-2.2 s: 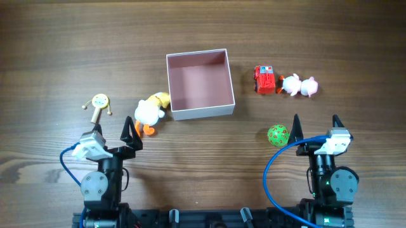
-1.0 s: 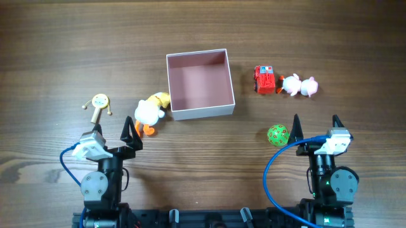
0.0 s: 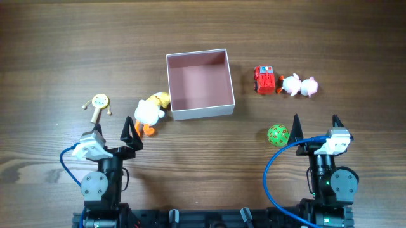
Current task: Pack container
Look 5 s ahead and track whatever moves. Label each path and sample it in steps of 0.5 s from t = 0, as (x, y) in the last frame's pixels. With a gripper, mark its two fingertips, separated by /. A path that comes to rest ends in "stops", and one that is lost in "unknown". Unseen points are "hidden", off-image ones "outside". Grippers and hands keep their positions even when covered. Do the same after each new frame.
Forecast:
robot's right gripper: (298, 117)/(333, 118) (298, 117)/(333, 118) (298, 117)/(333, 118) (298, 117)/(333, 118) (298, 117)/(333, 118) (298, 117)/(333, 118) (296, 117)/(332, 117) (296, 120)/(332, 112) (296, 133)/(334, 112) (285, 68)/(316, 54) (268, 81)/(289, 86)

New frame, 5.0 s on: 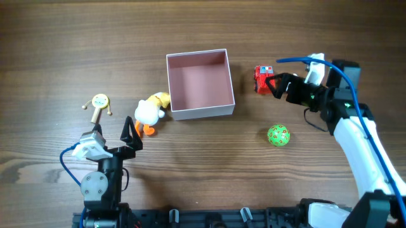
robot's right gripper: (268, 81)/(289, 86) (273, 107)/(297, 118) (281, 114)/(311, 124) (279, 105)/(309, 114) (279, 71)/(309, 78) (257, 57)/(288, 58) (257, 69)/(287, 68) (255, 65)/(284, 63) (254, 72)/(282, 70) (253, 76)/(281, 73) (255, 76)/(280, 73)

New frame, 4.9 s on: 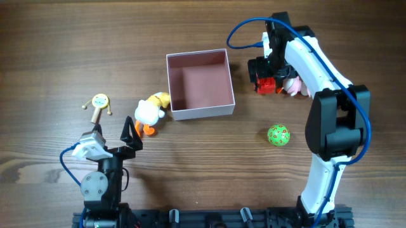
red toy fire truck: (265, 80) (265, 80) (266, 80) (266, 71) (240, 53) (210, 59) (204, 70) (209, 74) (212, 75) (220, 74) (218, 79)
robot's right gripper: (254, 76)/(281, 73) (259, 77)/(277, 75) (262, 76)/(274, 75) (263, 75)/(276, 75) (236, 44)/(250, 43) (190, 63)/(204, 58) (200, 73)/(213, 69) (202, 71)/(215, 67) (205, 75)/(219, 71) (214, 70)/(228, 67) (211, 70)/(229, 66)

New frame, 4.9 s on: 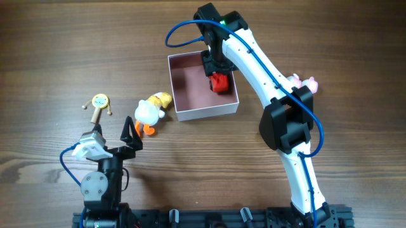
open box with pink interior: (203, 85) (204, 85) (205, 84) (206, 84) (208, 84) (209, 84) (208, 82) (206, 78) (209, 77) stops
robot's right gripper: (212, 70)/(228, 66) (207, 71)/(232, 65) (227, 49)/(255, 44) (234, 70)/(255, 63) (237, 67)/(241, 66) (238, 67)/(239, 66) (237, 65)/(237, 65) (237, 65)/(237, 65) (240, 65)/(240, 65) (241, 65)/(241, 65) (236, 67)/(246, 66)

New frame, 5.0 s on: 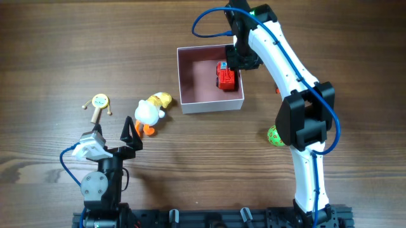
small duck toy with pink hat: (298, 85) (298, 85) (298, 85) (298, 85) (298, 85) (298, 85) (298, 85) (298, 85) (288, 55) (255, 35) (215, 51)
robot's right gripper: (236, 67)/(246, 66) (228, 54)/(253, 53) (269, 39)/(300, 48) (294, 47)/(313, 70) (287, 54)/(296, 80) (293, 66)/(296, 92) (295, 73)/(298, 93) (295, 78)/(296, 82) (287, 50)/(289, 54) (253, 29)/(257, 31) (203, 54)/(212, 52)

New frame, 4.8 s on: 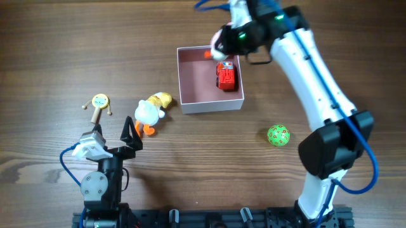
small duck toy with pink hat: (219, 45) (210, 61) (210, 69) (209, 78) (209, 80) (210, 88) stops
robot's right gripper: (215, 48)/(221, 47) (205, 58)/(213, 55) (204, 66)/(216, 62) (204, 74)/(217, 69) (206, 76)/(219, 71) (217, 65)/(233, 60) (219, 63)/(238, 59) (251, 68)/(279, 68) (256, 67)/(288, 74) (282, 96)/(315, 109) (268, 125)/(297, 139)

